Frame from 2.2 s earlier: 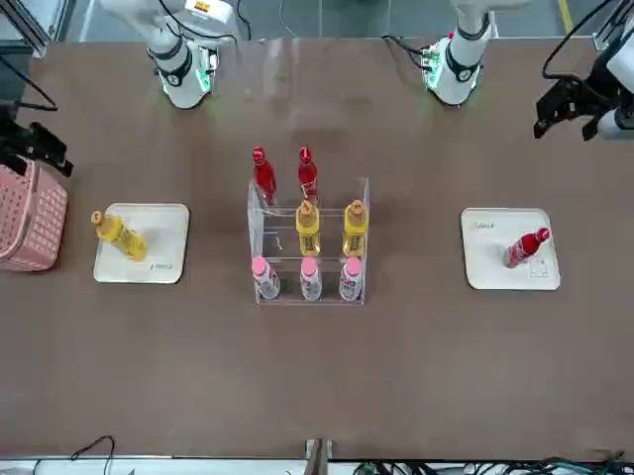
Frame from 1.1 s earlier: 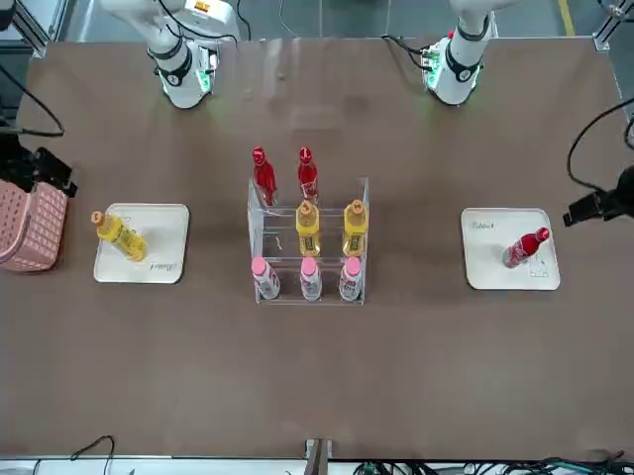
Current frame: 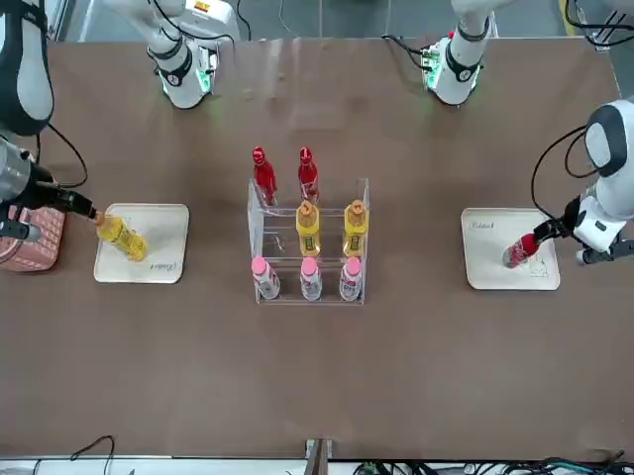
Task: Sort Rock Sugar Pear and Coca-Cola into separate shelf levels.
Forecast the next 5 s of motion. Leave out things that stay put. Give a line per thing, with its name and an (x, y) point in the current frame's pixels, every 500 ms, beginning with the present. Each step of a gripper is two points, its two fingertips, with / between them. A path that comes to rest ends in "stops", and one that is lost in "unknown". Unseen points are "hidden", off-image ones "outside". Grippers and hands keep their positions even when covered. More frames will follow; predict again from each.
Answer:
yellow pear drink bottle: (122, 237) (122, 237) (122, 237) (122, 237) (122, 237) (122, 237) (127, 238) (137, 233) (154, 218) (191, 206) (227, 204)
red Coca-Cola bottle: (524, 248) (524, 248) (525, 248) (530, 246) (477, 217) (437, 182) (389, 159) (357, 151) (350, 165) (347, 176) (349, 182)
left gripper: (93, 219)/(96, 210) (98, 226)/(102, 216) (104, 228)/(108, 218) (109, 229)/(112, 219) (108, 227)/(111, 218) (106, 226)/(109, 218) (111, 227)/(114, 219) (117, 220)/(123, 212) (125, 199)/(139, 191) (162, 184)/(178, 177) (206, 181)/(220, 175)
right gripper: (537, 241)/(534, 232) (536, 241)/(533, 232) (539, 241)/(536, 232) (546, 237)/(543, 229) (491, 204)/(483, 197) (453, 162)/(444, 156) (400, 138)/(391, 134) (365, 130)/(355, 127) (355, 146)/(345, 144) (350, 157)/(340, 155) (352, 166)/(342, 165)

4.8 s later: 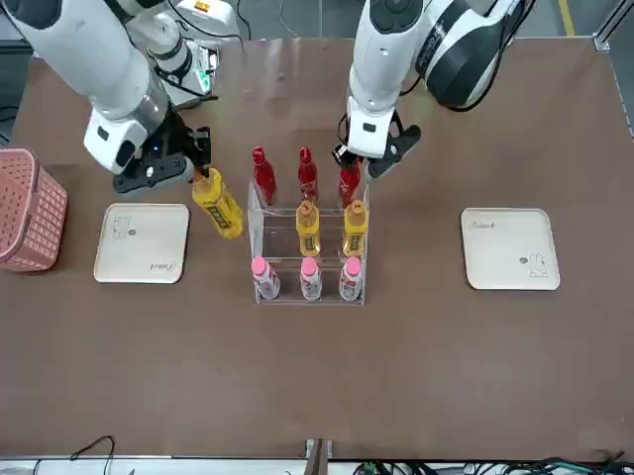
yellow pear drink bottle: (217, 203) (242, 205) (254, 206) (257, 215) (260, 224) (262, 228) stops
left gripper: (193, 179)/(208, 173) (225, 183)/(238, 178) (239, 190)/(249, 182) (242, 201)/(252, 192) (245, 212)/(255, 203) (248, 218)/(258, 210) (251, 219)/(261, 211) (245, 223)/(253, 215) (225, 234)/(228, 225) (157, 245)/(159, 234) (94, 220)/(96, 210)
right gripper: (353, 165)/(343, 164) (351, 166)/(341, 165) (347, 172)/(336, 171) (349, 173)/(339, 170) (352, 174)/(343, 169) (413, 185)/(406, 174) (477, 199)/(473, 188) (506, 203)/(502, 192) (517, 200)/(513, 189) (528, 169)/(526, 158) (529, 159)/(526, 148)

